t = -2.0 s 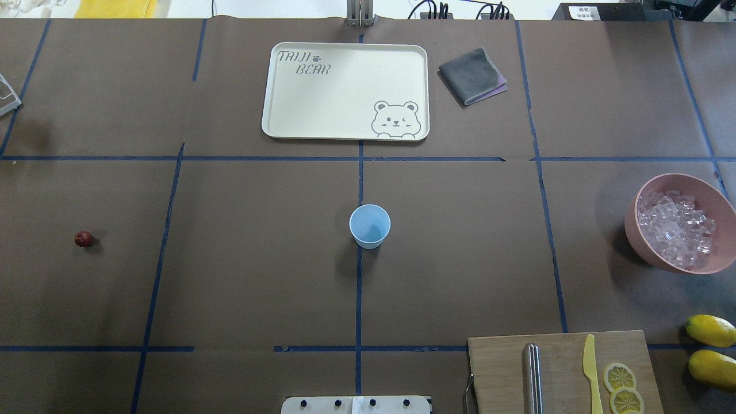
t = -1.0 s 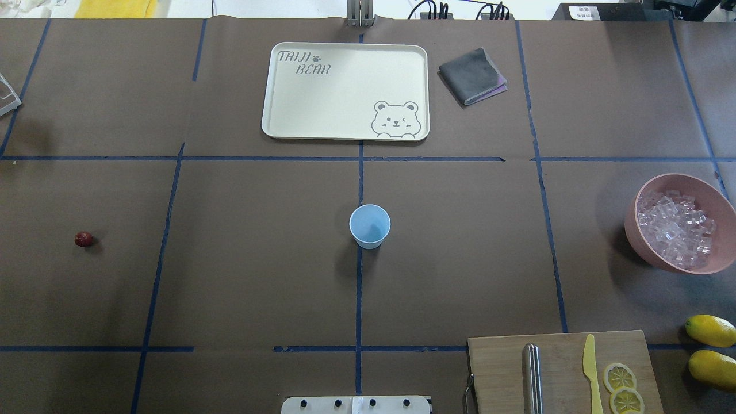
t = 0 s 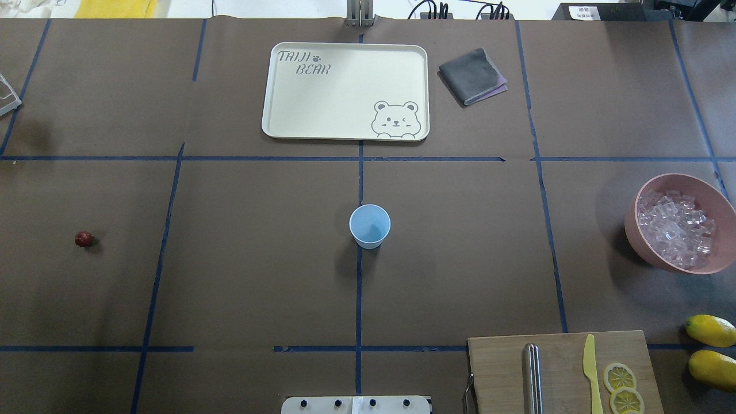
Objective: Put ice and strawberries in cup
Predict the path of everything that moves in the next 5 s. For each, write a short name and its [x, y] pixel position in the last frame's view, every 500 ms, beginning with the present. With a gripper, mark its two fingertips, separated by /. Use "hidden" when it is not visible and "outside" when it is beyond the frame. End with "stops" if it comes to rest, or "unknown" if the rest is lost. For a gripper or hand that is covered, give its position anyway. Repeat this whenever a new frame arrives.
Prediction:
right gripper: outside outside [715, 207]/[735, 215] [684, 220]/[725, 228] [663, 228]/[708, 236] [657, 232]/[697, 240] [657, 234]/[695, 241] [658, 235]/[693, 242] [654, 232]/[688, 239] [654, 232]/[685, 238] [658, 233]/[682, 238]

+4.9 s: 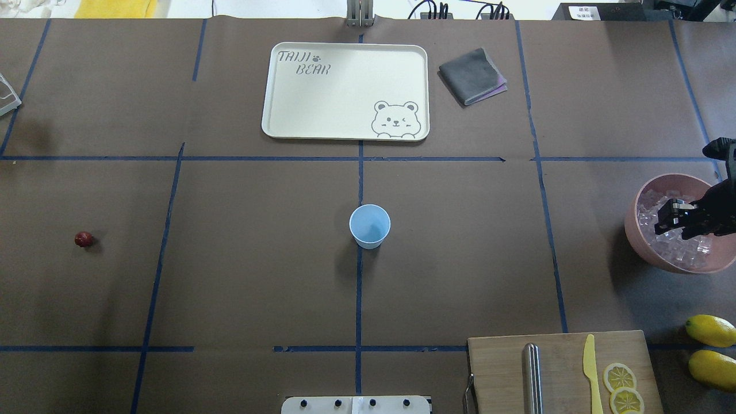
clear ice cube: [669, 235] [669, 235] [655, 220] [614, 202] [461, 201] [382, 210] [366, 217] [370, 224] [373, 229] stops
right gripper: [657, 233]/[683, 238] [662, 233]/[678, 237] [648, 218]/[662, 222] [606, 200]/[620, 204] [453, 197]/[467, 205] [373, 207]/[387, 215] [360, 204]/[380, 216] [366, 196]/[396, 214] [391, 182]/[429, 206] [495, 170]/[536, 188] [600, 180]/[645, 185]

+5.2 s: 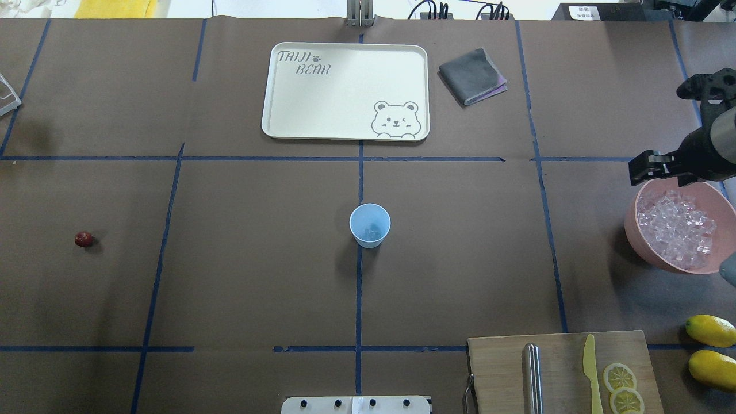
right gripper: [633, 184]/[680, 185] [655, 182]/[704, 188] [659, 174]/[702, 191] [656, 169]/[692, 196] [660, 177]/[697, 205] [662, 187]/[701, 216] [658, 202]/[698, 230] [656, 211]/[693, 237] [655, 214]/[690, 238] [653, 213]/[689, 237] [655, 213]/[686, 234]

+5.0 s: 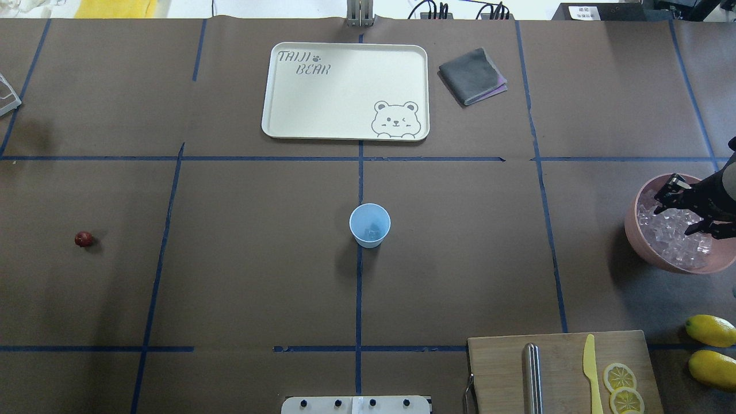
clear ice cube: [669, 215] [669, 215] [669, 215] [669, 215] [669, 215] [662, 200] [580, 174] [442, 196] [381, 215] [370, 226] [368, 232]
right gripper: [655, 213]/[685, 233] [655, 211]/[685, 231] [656, 209]/[684, 229] [657, 209]/[680, 226] [660, 211]/[675, 223] [653, 196]/[666, 208] [570, 168]/[582, 182] [432, 191]/[446, 204] [373, 211]/[388, 222] [359, 217]/[379, 231] [362, 201]/[395, 224]

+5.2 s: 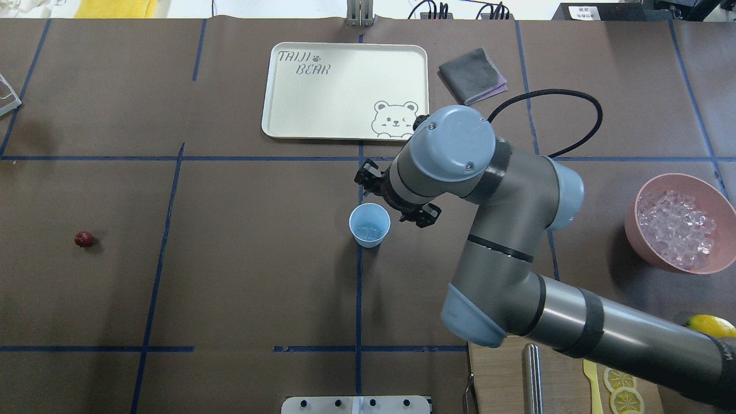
right gripper: [365, 194]/[401, 221] [462, 183]/[503, 201] [559, 176]/[605, 183] [635, 190]/[676, 187] [668, 211]/[698, 204] [667, 223]/[695, 215] [670, 227]/[697, 219] [674, 228]/[697, 220] [677, 227]/[694, 219] [681, 226]/[690, 218] [685, 217]/[688, 208]

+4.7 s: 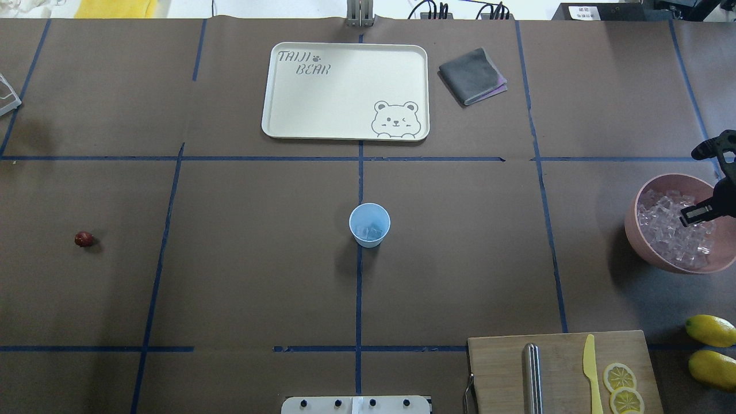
clear ice cube: [684, 221] [675, 200] [603, 160] [464, 193] [373, 216] [370, 226] [371, 232] stops
left gripper: outside outside outside outside outside outside outside outside [67, 208]/[25, 204] [107, 227]/[67, 225] [101, 235]/[67, 233]
right gripper: [683, 225]/[688, 216] [673, 204]/[678, 196] [595, 159]/[611, 164] [457, 189]/[472, 197] [367, 211]/[381, 220] [359, 208]/[382, 224] [383, 181]/[426, 206] [515, 149]/[568, 163] [629, 148]/[683, 148] [650, 148]/[704, 146] [649, 148]/[703, 146]

